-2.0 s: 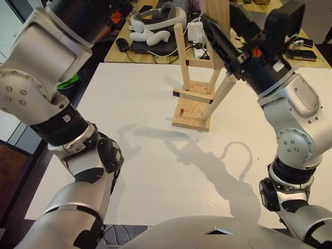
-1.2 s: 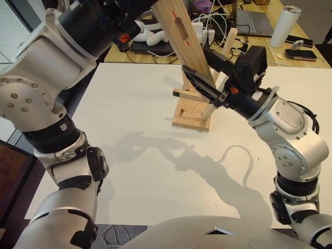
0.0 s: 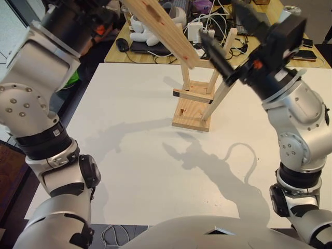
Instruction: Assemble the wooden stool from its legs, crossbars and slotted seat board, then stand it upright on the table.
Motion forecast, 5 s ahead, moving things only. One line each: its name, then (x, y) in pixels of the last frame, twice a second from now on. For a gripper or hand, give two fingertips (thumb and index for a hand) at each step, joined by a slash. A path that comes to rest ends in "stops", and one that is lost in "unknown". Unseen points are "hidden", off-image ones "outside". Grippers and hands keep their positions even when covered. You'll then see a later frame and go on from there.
wooden stool leg: (155, 19) (142, 83) (157, 96) (158, 93) (163, 91) (170, 91) (176, 88) (179, 87) (176, 89) stops
wooden stool frame with seat board: (201, 87) (201, 87) (201, 87) (201, 87) (203, 87) (205, 87) stops
left gripper: outside (119, 67)/(135, 64) (138, 82)/(150, 79) (140, 79)/(152, 75) (147, 77)/(160, 74) (158, 75)/(170, 74) (167, 72)/(179, 72) (170, 70)/(182, 71) (168, 75)/(179, 76) (170, 83)/(181, 83) (169, 81)/(180, 81)
right gripper: (200, 31)/(232, 1) (258, 21)/(284, 25) (255, 33)/(279, 37) (251, 33)/(275, 36) (246, 34)/(271, 36) (245, 31)/(270, 34) (246, 28)/(271, 31) (243, 27)/(269, 27) (228, 35)/(254, 31) (207, 58)/(231, 50) (201, 62)/(225, 54)
hand on the left: outside (71, 39)/(76, 50) (67, 41)/(72, 52) (70, 40)/(75, 51) (69, 40)/(74, 51) (69, 40)/(75, 51) (71, 40)/(76, 51) (61, 39)/(66, 51) (55, 37)/(60, 48) (52, 38)/(57, 49) (53, 38)/(58, 49)
hand on the right: outside (67, 39)/(57, 46) (64, 41)/(54, 47) (67, 40)/(56, 47) (65, 40)/(56, 47) (66, 40)/(56, 46) (67, 39)/(57, 46) (59, 39)/(49, 46) (53, 36)/(43, 43) (51, 37)/(40, 44) (51, 38)/(41, 45)

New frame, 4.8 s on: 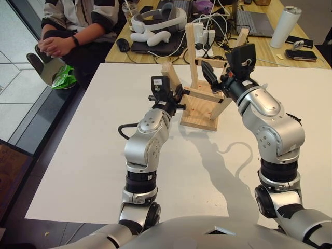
wooden stool leg: (176, 88) (176, 89) (176, 88) (176, 88) (176, 89) (176, 90) (176, 91) (177, 92) (175, 92) (172, 93) (172, 93)
wooden stool frame with seat board: (208, 86) (208, 87) (208, 86) (208, 86) (207, 86) (204, 86) (203, 86) (203, 86) (203, 86) (199, 87) (199, 87)
left gripper: (170, 84)/(181, 84) (168, 77)/(180, 77) (165, 75)/(177, 74) (165, 75)/(177, 74) (166, 74)/(178, 73) (168, 72)/(181, 72) (170, 72)/(184, 71) (172, 72)/(187, 71) (165, 68)/(183, 67) (144, 57)/(167, 56) (134, 52)/(159, 51)
right gripper: (202, 62)/(226, 53) (198, 63)/(223, 55) (245, 7)/(279, 4) (235, 49)/(263, 45) (228, 83)/(250, 78) (232, 80)/(249, 79) (234, 79)/(249, 79) (233, 76)/(249, 75) (239, 48)/(259, 43) (202, 71)/(218, 66) (199, 50)/(217, 47)
hand on the left: (53, 38)/(58, 49) (53, 39)/(58, 50) (52, 36)/(57, 47) (58, 37)/(63, 48) (64, 37)/(69, 49) (65, 36)/(70, 48) stops
hand on the right: (51, 37)/(41, 44) (51, 39)/(40, 46) (50, 35)/(40, 43) (56, 36)/(47, 43) (61, 36)/(52, 44) (63, 36)/(53, 43) stops

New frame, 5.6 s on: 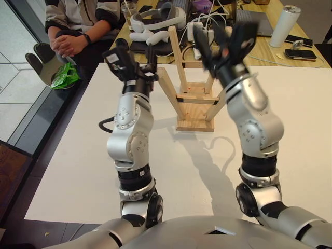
wooden stool leg: (172, 93) (172, 93) (172, 93) (174, 94) (174, 94) (174, 96) (181, 95) (188, 94) (195, 93) stops
wooden stool frame with seat board: (199, 87) (199, 87) (200, 87) (202, 89) (202, 89) (192, 86) (193, 83) (193, 80) stops
left gripper: (122, 46)/(150, 44) (68, 35)/(92, 27) (135, 77)/(142, 76) (136, 80)/(142, 81) outside (191, 52)/(197, 56) (178, 44)/(184, 47) (165, 37)/(171, 38) (151, 30)/(158, 29) stops
right gripper: (195, 25)/(216, 24) (309, 26)/(320, 22) (264, 79)/(270, 80) (241, 85)/(247, 82) (256, 74)/(263, 76) (263, 72)/(269, 73) (249, 73)/(254, 73) (235, 75)/(239, 74) (221, 77)/(225, 74) (204, 88)/(209, 85) (219, 29)/(230, 22)

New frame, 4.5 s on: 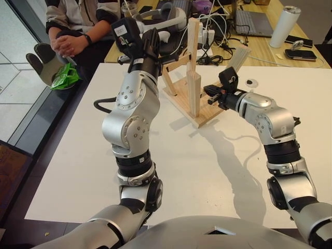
wooden stool leg: (195, 94) (195, 93) (191, 93) (191, 93) (206, 82) (219, 85) (232, 87) (239, 91) (239, 91) (239, 90) (237, 84)
wooden stool frame with seat board: (193, 78) (193, 78) (193, 78) (193, 78) (200, 79) (208, 82) (216, 86) (222, 90) (222, 90) (223, 89) (221, 81)
left gripper: (149, 30)/(156, 28) (149, 30)/(156, 28) (149, 30)/(155, 28) (142, 74)/(148, 73) (142, 94)/(147, 94) (139, 90)/(144, 89) (136, 86)/(141, 85) stops
right gripper: (204, 88)/(209, 85) (219, 29)/(230, 22) (191, 77)/(202, 66) (189, 90)/(205, 78) (206, 62)/(220, 65) (234, 68)/(244, 68) (262, 75)/(268, 72) (289, 62)/(323, 74) (214, 92)/(208, 119) (210, 82)/(208, 101) (208, 73)/(208, 84)
hand on the left: (67, 36)/(72, 47) (67, 35)/(72, 47) (64, 36)/(69, 48) (61, 37)/(65, 48) (68, 36)/(72, 48) (64, 37)/(69, 49) (61, 38)/(65, 49) (79, 35)/(86, 46) (71, 36)/(76, 47) (65, 37)/(70, 48) (76, 35)/(81, 46)
hand on the right: (64, 35)/(55, 43) (65, 35)/(56, 42) (62, 36)/(52, 43) (58, 37)/(48, 44) (65, 36)/(56, 44) (62, 37)/(52, 44) (58, 37)/(48, 45) (78, 35)/(69, 42) (69, 35)/(59, 43) (63, 36)/(53, 44) (74, 34)/(64, 42)

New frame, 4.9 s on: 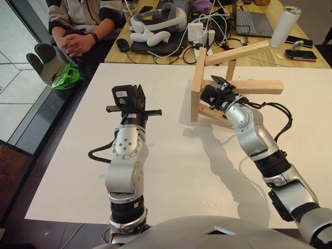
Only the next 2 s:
wooden stool leg: (242, 87) (215, 76) (214, 99) stops
wooden stool frame with seat board: (226, 86) (204, 65) (204, 67) (203, 71) (203, 71)
left gripper: (135, 85)/(140, 85) (133, 83)/(138, 82) (134, 86)/(139, 85) (157, 112)/(161, 113) (161, 118)/(165, 119)
right gripper: (211, 76)/(206, 92) (196, 60)/(212, 52) (226, 90)/(239, 89) (247, 125)/(270, 125) (253, 131)/(277, 132)
hand on the left: (73, 35)/(78, 46) (86, 33)/(92, 44) outside (132, 22)/(136, 25) (132, 22)/(136, 25)
hand on the right: (71, 35)/(61, 42) (85, 32)/(76, 39) (123, 6)/(127, 1) (168, 6)/(177, 4) (169, 7)/(177, 5)

